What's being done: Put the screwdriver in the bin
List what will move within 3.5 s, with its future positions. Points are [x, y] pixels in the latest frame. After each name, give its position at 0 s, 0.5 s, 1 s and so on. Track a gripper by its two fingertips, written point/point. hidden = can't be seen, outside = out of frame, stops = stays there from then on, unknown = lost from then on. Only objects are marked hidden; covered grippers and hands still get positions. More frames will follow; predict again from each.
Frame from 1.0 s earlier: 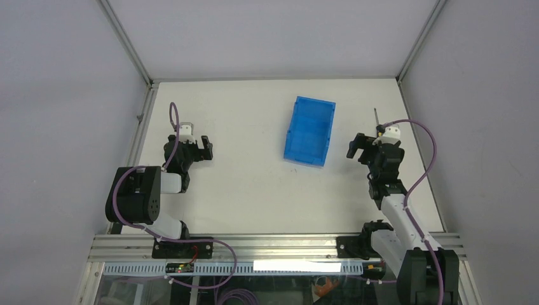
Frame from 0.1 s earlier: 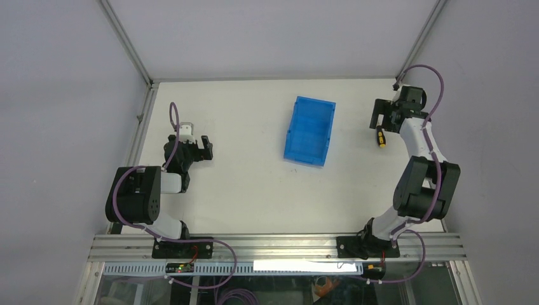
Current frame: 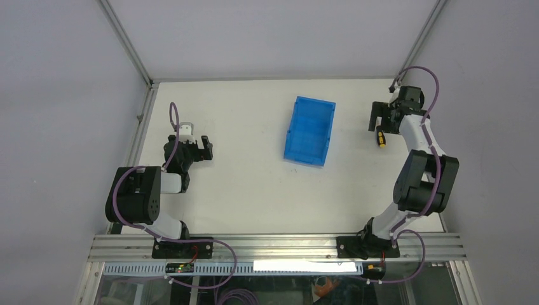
black and yellow screwdriver: [379, 130] [379, 130] [381, 126] [379, 110] [346, 120] [312, 129] [308, 133] [307, 135]
robot's right gripper: [371, 128]/[394, 131] [369, 141]/[388, 142] [378, 138]/[382, 139] [377, 112]/[382, 114] [325, 113]/[331, 115] [306, 136]/[311, 137] [303, 143]/[309, 144] [299, 130]/[313, 132]

